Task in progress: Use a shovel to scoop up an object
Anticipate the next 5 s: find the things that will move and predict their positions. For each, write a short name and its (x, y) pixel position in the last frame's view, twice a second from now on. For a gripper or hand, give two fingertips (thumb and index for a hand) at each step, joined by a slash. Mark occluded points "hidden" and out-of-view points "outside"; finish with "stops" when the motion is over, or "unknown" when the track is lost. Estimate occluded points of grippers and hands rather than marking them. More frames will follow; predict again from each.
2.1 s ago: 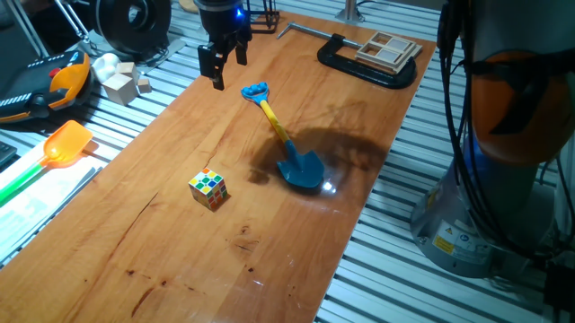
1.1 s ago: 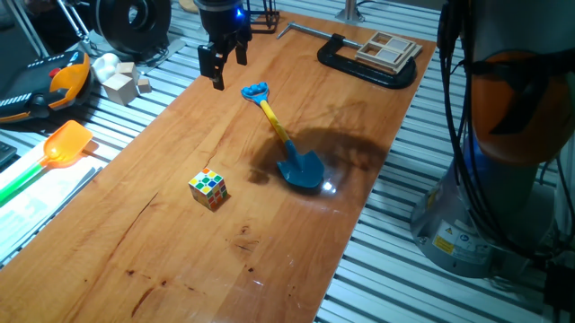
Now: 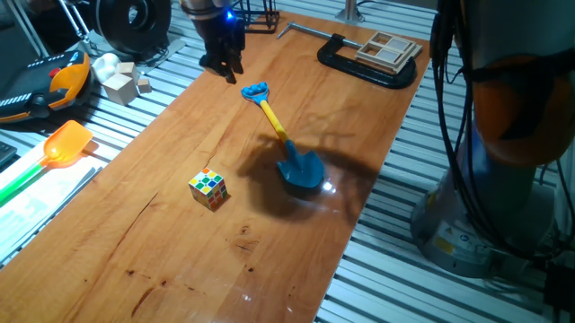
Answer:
gripper: (235, 79)/(241, 71) (244, 76)/(246, 73) (255, 77)/(257, 75) (262, 82)/(264, 80) (264, 82)/(266, 79) (265, 81)/(267, 78) (265, 81)/(268, 78) (265, 82)/(268, 79) (267, 86)/(269, 84) (268, 94)/(271, 92) (265, 101)/(272, 96)

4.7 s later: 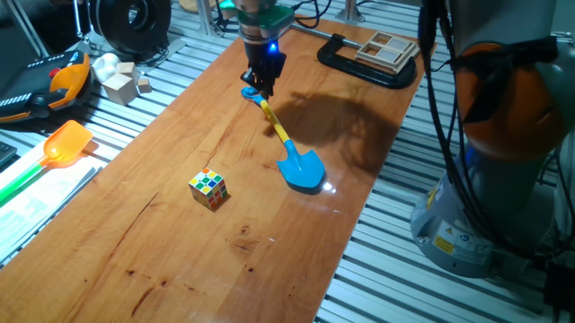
blue shovel with yellow shaft: (284, 137) (284, 137) (284, 137) (284, 137) (285, 137) (289, 135) (291, 133) (285, 131) (276, 132) (267, 132) (264, 129)
gripper: (267, 96)/(270, 94) (266, 106)/(274, 101) (269, 116)/(278, 111) (271, 121)/(279, 117) (270, 124)/(279, 119) (272, 124)/(278, 121) (273, 123)/(278, 120) (268, 121)/(273, 118) (257, 121)/(263, 118) (249, 117)/(255, 114) (249, 111)/(256, 109)

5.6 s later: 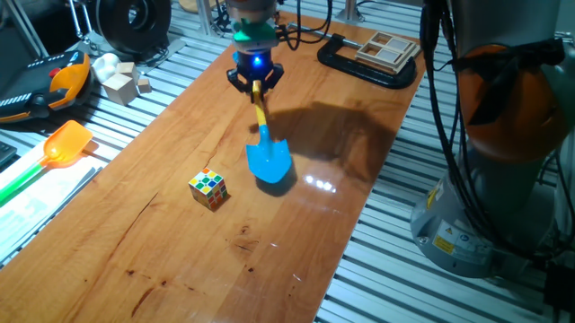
blue shovel with yellow shaft: (263, 125) (265, 121) (270, 115) stops
gripper: (254, 100)/(261, 99) (262, 98)/(269, 98) (272, 94)/(279, 95) (277, 92)/(284, 94) (281, 92)/(287, 94) (283, 92)/(289, 94) (285, 93)/(292, 94) (285, 92)/(291, 95) (285, 93)/(291, 95) (283, 95)/(289, 98) (279, 100)/(285, 102)

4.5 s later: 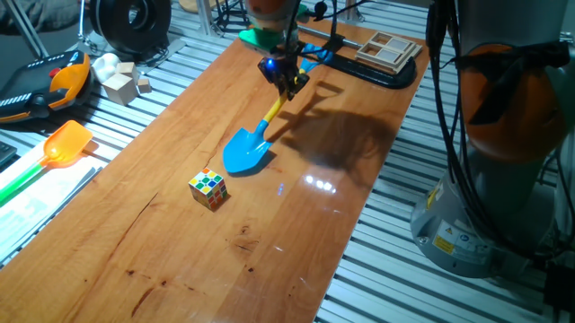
blue shovel with yellow shaft: (272, 112) (270, 114) (267, 118) (266, 122) (264, 126) (263, 129) stops
Rubik's cube: (208, 188) (208, 188) (208, 188) (206, 190) (205, 192) (203, 194) (201, 195) stops
orange shovel with green shaft: (39, 166) (39, 166) (39, 166) (39, 166) (39, 166) (39, 166) (39, 166) (25, 172) (25, 184) (33, 196) (38, 190)
gripper: (283, 95)/(289, 98) (279, 100)/(285, 102) (277, 103)/(283, 106) (275, 110)/(281, 113) (274, 111)/(280, 114) stops

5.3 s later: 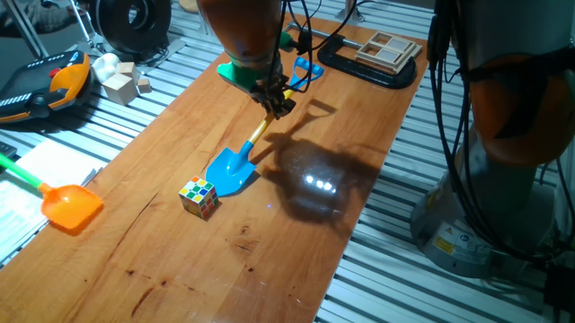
blue shovel with yellow shaft: (260, 129) (260, 130) (258, 132) (256, 135) (256, 136) (257, 135) (257, 136) (256, 138) (253, 142) stops
Rubik's cube: (199, 197) (198, 198) (196, 200) (195, 198) (201, 191) (210, 182) (213, 180) (213, 181) (217, 190) (224, 196) (234, 195)
orange shovel with green shaft: (41, 187) (89, 196) (119, 195) (131, 194) (138, 188) (144, 180) (122, 183) (92, 176) (77, 176) (78, 166) (78, 166)
human hand: outside (37, 163)/(35, 178) (65, 164)/(62, 177) (77, 163)/(74, 176) (83, 156)/(81, 170) (89, 148)/(88, 162) (68, 152)/(67, 166) (31, 151)/(34, 165) (7, 174)/(16, 189) (8, 189)/(16, 205) outside
gripper: (270, 113)/(276, 117) (270, 114)/(276, 117) (268, 115)/(274, 118) (267, 118)/(273, 121) (267, 118)/(273, 122) (267, 119)/(273, 123) (267, 121)/(273, 124) (265, 123)/(271, 125) (262, 122)/(269, 124) (260, 124)/(267, 125) (256, 121)/(264, 121)

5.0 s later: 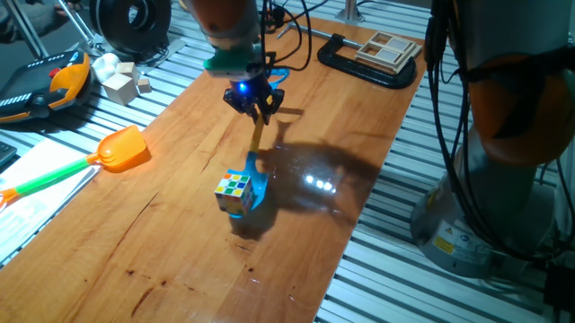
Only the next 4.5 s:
blue shovel with yellow shaft: (254, 144) (255, 134) (256, 126) (260, 122) (261, 119) (261, 121) (260, 127) (260, 133) (260, 138) (260, 142)
Rubik's cube: (234, 195) (245, 183) (259, 172) (274, 163) (282, 160) (283, 167) (282, 177) (282, 183) (281, 189) (279, 194)
gripper: (257, 122)/(264, 122) (252, 112)/(259, 111) (248, 103)/(256, 102) (245, 96)/(253, 94) (244, 94)/(251, 92) (244, 97)/(251, 95) (244, 105)/(251, 103) (245, 112)/(252, 110) (246, 116)/(253, 114) (246, 118)/(253, 116)

